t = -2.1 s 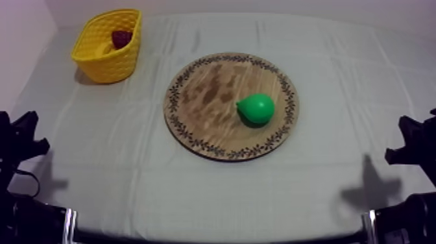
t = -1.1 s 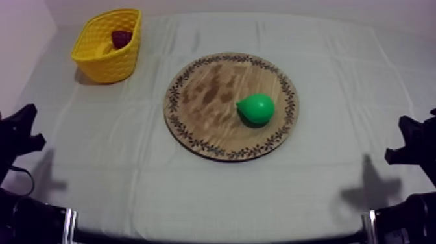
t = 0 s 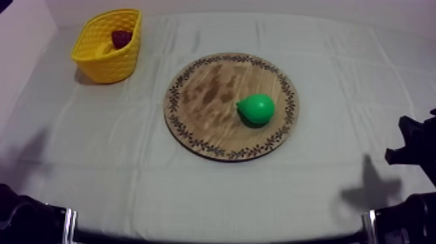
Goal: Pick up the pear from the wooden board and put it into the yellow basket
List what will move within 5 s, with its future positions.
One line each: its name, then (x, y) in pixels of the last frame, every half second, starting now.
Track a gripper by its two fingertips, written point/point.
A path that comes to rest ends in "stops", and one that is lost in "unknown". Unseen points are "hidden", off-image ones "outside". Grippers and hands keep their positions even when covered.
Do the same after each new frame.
robot's left gripper: (15, 6)/(15, 6) outside outside (209, 15)/(209, 15) (233, 42)/(233, 42) (219, 45)/(232, 67) (208, 43)/(225, 86) (216, 58)/(225, 106) (242, 80)/(246, 131) (260, 83)/(265, 131) (257, 87)/(263, 129)

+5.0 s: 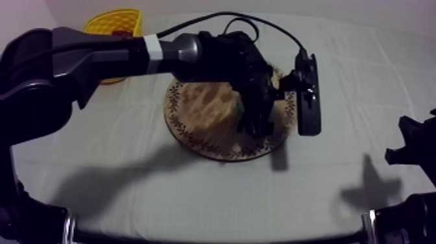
green pear: (257, 109) (257, 107) (258, 103) (241, 75) (172, 48) (132, 30) (103, 14) (107, 25) (114, 40) (110, 54) (111, 54)
robot's left gripper: (257, 87)/(263, 129) (255, 84)/(260, 121) (255, 85)/(259, 114) (240, 63)/(247, 93) (175, 40)/(182, 69) (113, 17)/(130, 40) (90, 0)/(111, 12) (101, 22)/(121, 31) (99, 26)/(129, 31) (86, 20)/(121, 20) outside

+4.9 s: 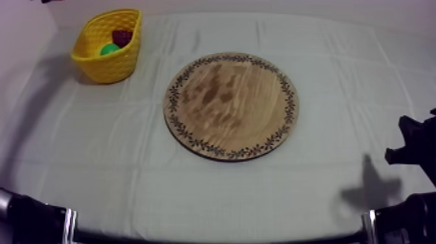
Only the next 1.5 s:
robot's left gripper: outside outside (13, 45)/(14, 45) (30, 102)/(30, 102)

